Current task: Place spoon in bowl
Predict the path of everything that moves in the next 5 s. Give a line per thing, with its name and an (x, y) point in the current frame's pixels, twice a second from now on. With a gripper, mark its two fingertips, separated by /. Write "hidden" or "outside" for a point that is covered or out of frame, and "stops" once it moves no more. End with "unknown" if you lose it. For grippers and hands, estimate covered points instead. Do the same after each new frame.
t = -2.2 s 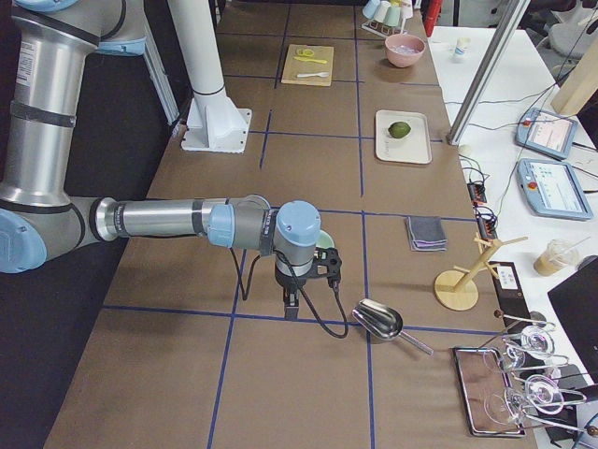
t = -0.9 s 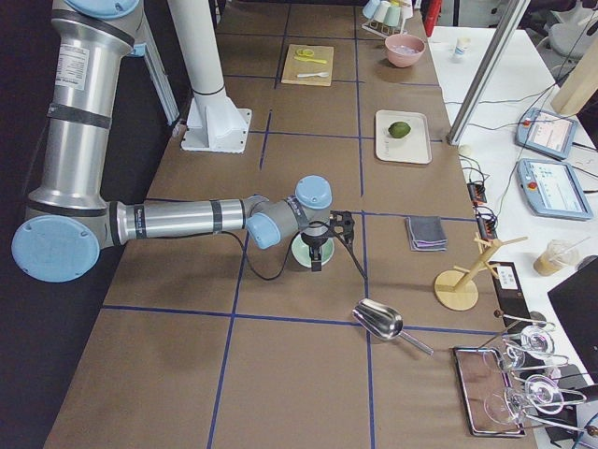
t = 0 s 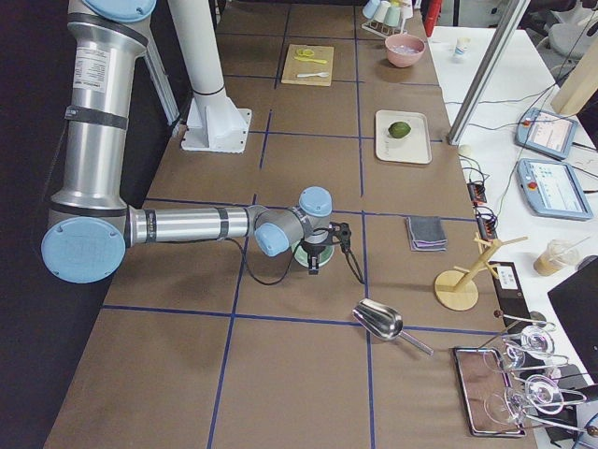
light green bowl: (313, 251) (324, 224) (335, 198) (340, 157) (332, 135) (321, 121) (321, 123) stops
left gripper: (313, 273)/(314, 268) (325, 243)/(325, 239) (336, 214)/(336, 210) (339, 170)/(340, 167) (328, 147)/(329, 145) (314, 131)/(316, 129) (314, 134)/(316, 130) (313, 136)/(317, 132) (331, 150)/(333, 146) (345, 176)/(346, 174) (336, 224)/(336, 220)

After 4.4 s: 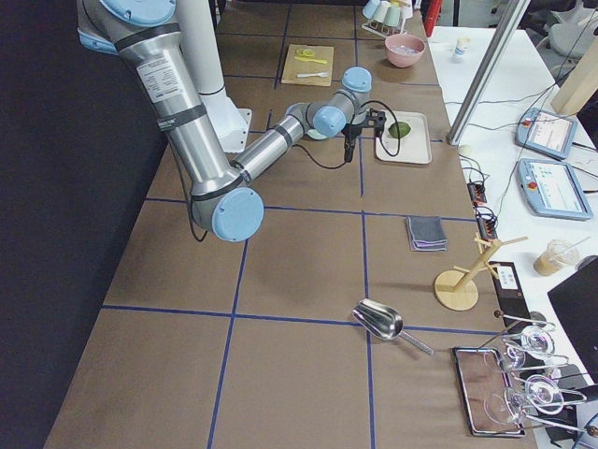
left gripper: (348, 163)/(349, 160) (338, 210)/(339, 207) (329, 257)/(329, 253) (320, 300)/(320, 296) stops
right gripper: outside outside outside outside outside outside (319, 67)/(319, 64) (315, 75)/(315, 70) stops

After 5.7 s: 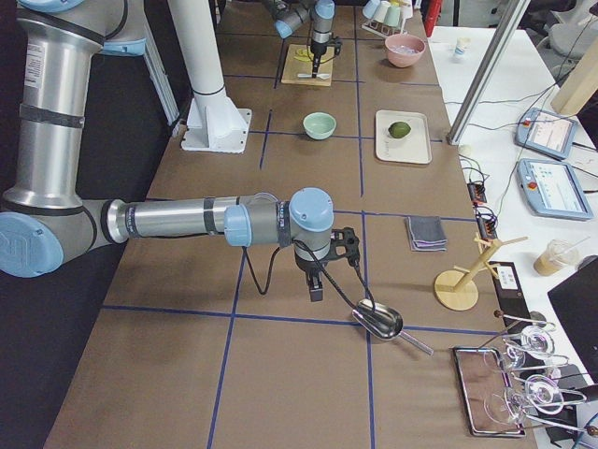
white spoon: (314, 76) (313, 90) (313, 104) (313, 113) (312, 122) stops
right gripper: (314, 78)/(314, 75) (313, 92)/(313, 89) (312, 106)/(312, 103) (312, 113)/(312, 109) (311, 119)/(312, 115) (318, 93)/(318, 90) (324, 65)/(325, 62) (327, 28)/(327, 26) outside outside outside

